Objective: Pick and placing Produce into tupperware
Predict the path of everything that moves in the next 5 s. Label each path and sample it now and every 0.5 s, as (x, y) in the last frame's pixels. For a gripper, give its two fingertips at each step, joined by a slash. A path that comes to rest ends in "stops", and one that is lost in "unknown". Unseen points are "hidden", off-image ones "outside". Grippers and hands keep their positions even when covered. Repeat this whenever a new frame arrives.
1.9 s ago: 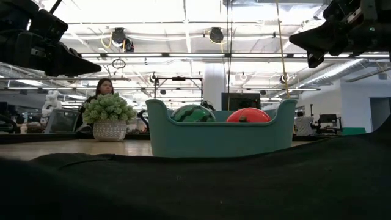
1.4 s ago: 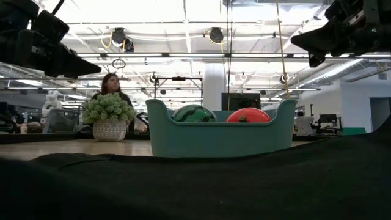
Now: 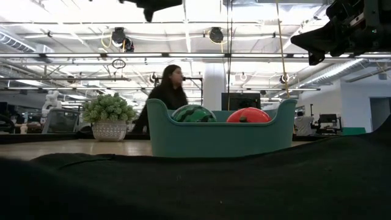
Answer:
robot's left gripper: (181, 1)/outside (204, 28)/(204, 27) (199, 56)/(198, 55) (207, 54)/(206, 54) (205, 57)/(202, 57) (210, 63)/(192, 60) (217, 69)/(197, 67) (217, 103)/(196, 100) (213, 111)/(194, 106) (210, 119)/(191, 117) (209, 128)/(188, 129)
robot's right gripper: (291, 41)/(291, 41) (291, 43)/(291, 43) (291, 44)/(291, 44) (290, 48)/(290, 48) (289, 51)/(289, 51) (289, 51)/(289, 51) (288, 52)/(288, 52) (287, 56)/(287, 56) stops

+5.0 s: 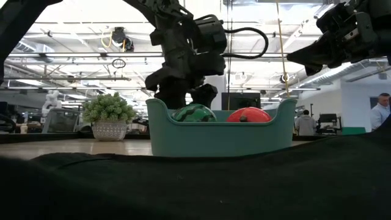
orange toy pumpkin: hidden hidden hidden hidden hidden hidden hidden (215, 63) (217, 47) (222, 47) (227, 69)
robot's left gripper: (209, 128)/(188, 129) (208, 136)/(187, 139) (209, 136)/(188, 139) (207, 136)/(192, 139) (206, 136)/(192, 139) (215, 113)/(203, 114) (225, 84)/(213, 80) (222, 66)/(210, 60) (223, 57)/(209, 47) (234, 48)/(212, 33) (238, 80)/(215, 70)

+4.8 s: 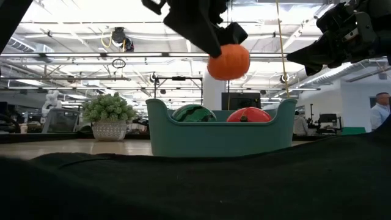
orange toy pumpkin: (229, 62) (226, 80) (223, 98) (222, 106) (222, 106) (223, 108) (224, 115) (226, 120) (232, 123) stops
green toy watermelon: (194, 121) (189, 122) (185, 122) (182, 122) (182, 122) (182, 122) (184, 122) (186, 122) stops
robot's left gripper: (240, 67)/(218, 55) (236, 86)/(211, 76) (234, 104)/(209, 101) (235, 105)/(210, 102) (237, 103)/(210, 104) (236, 100)/(209, 106) (234, 117)/(207, 128) (235, 117)/(209, 127) (237, 110)/(203, 120) (217, 80)/(196, 83) (202, 78)/(202, 78)

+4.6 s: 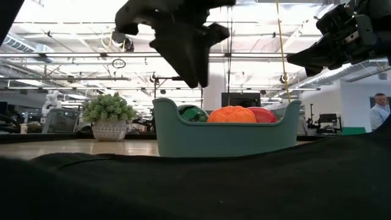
robot's left gripper: (209, 85)/(197, 86) (205, 72)/(204, 72) (202, 15)/(202, 15) (151, 22)/(151, 22) (133, 49)/(133, 49) (122, 38)/(122, 38) (119, 40)/(119, 40) (107, 48)/(107, 48) (100, 55)/(100, 55) (96, 56)/(96, 56) (95, 54)/(94, 54)
robot's right gripper: (287, 61)/(287, 61) (287, 64)/(287, 64) (288, 56)/(288, 56) (289, 48)/(289, 48) (287, 46)/(287, 46) (290, 41)/(290, 41) (299, 34)/(299, 34) (302, 37)/(302, 37) stops

